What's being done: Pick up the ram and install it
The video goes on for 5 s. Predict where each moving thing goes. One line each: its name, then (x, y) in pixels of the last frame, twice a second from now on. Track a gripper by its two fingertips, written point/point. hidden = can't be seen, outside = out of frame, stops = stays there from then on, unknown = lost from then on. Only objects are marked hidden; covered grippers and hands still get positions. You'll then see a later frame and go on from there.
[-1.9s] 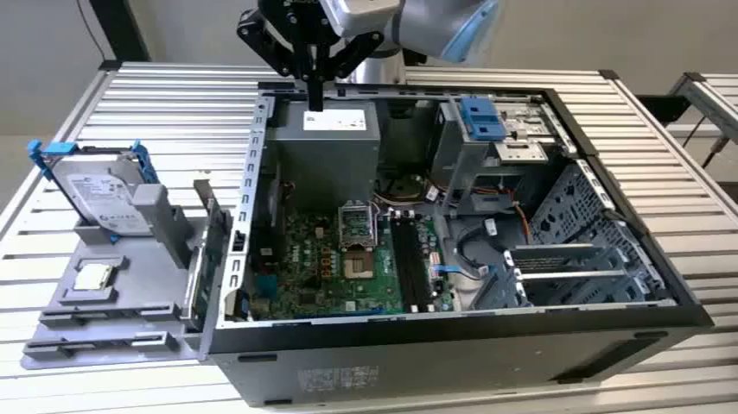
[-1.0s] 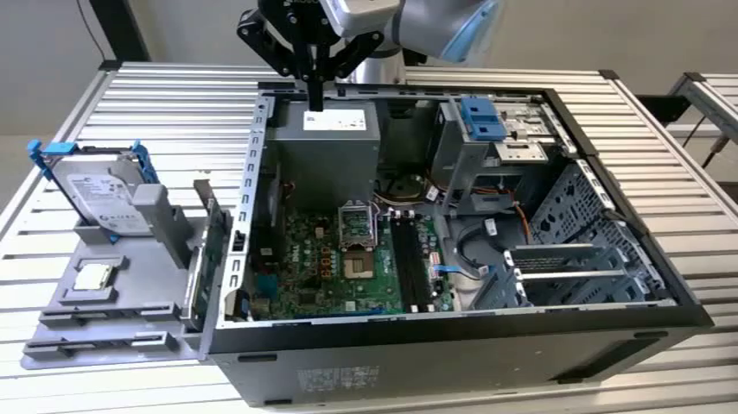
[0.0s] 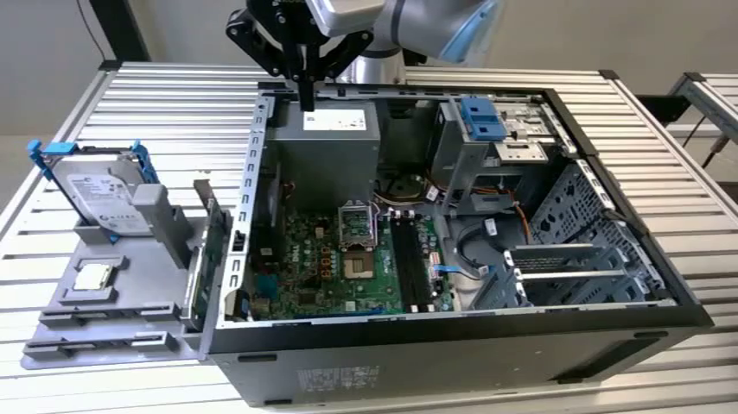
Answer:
gripper: (308, 110)/(308, 110) (301, 110)/(301, 110) (295, 110)/(295, 110) (288, 111)/(288, 111) (279, 111)/(279, 111) (270, 111)/(270, 111) (259, 111)/(259, 111) (244, 112)/(244, 112) (227, 113)/(227, 113) (211, 113)/(211, 113) (196, 114)/(196, 114)

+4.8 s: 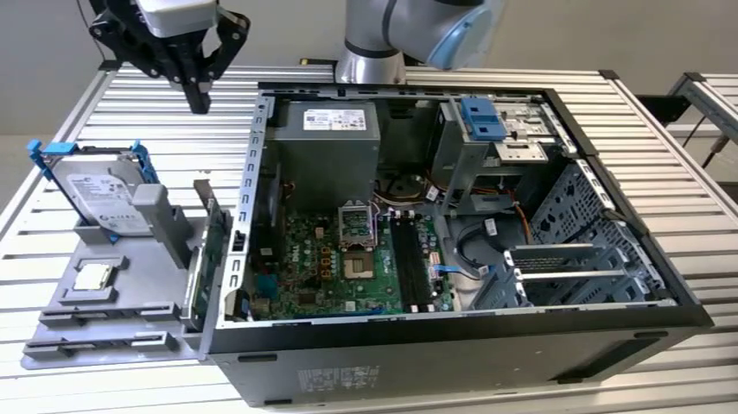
gripper: (202, 114)/(202, 114) (186, 115)/(186, 115) (170, 116)/(170, 116) (155, 116)/(155, 116) (140, 117)/(140, 117) (125, 118)/(125, 118) (111, 119)/(111, 119) (98, 120)/(98, 120) (84, 121)/(84, 121) (72, 121)/(72, 121) (63, 122)/(63, 122)

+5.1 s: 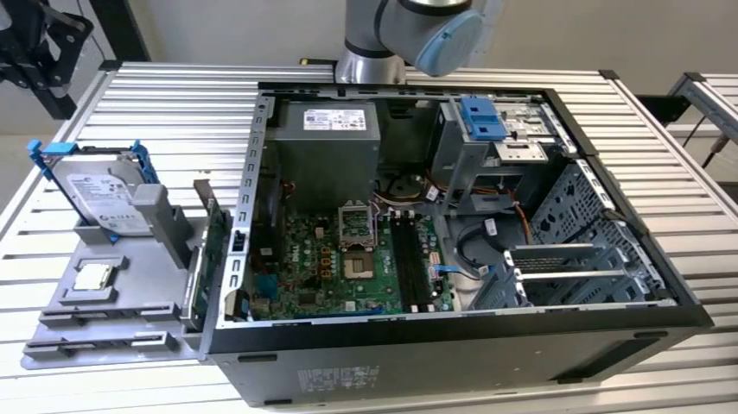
gripper: (63, 122)/(63, 122) (62, 122)/(62, 122) (59, 129)/(59, 129) (52, 138)/(52, 138) (46, 147)/(46, 147) (38, 159)/(38, 159) (30, 173)/(30, 173) (24, 187)/(24, 187) (16, 201)/(16, 201) (9, 213)/(9, 213) (4, 223)/(3, 223)

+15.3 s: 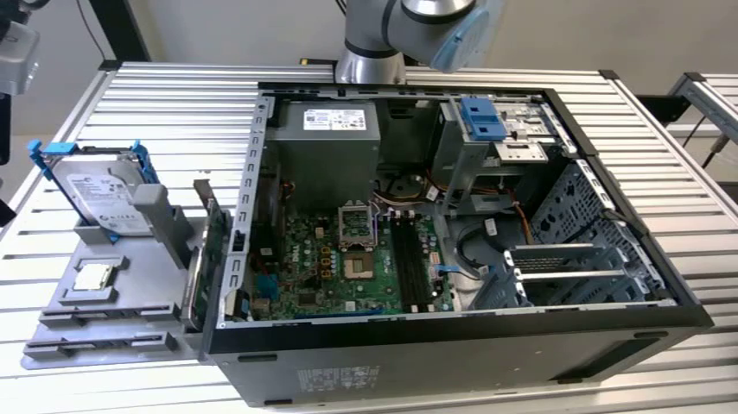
gripper: outside outside outside outside (2, 235)/(2, 235) (2, 236)/(2, 236) (2, 236)/(2, 236) (18, 186)/outside stops

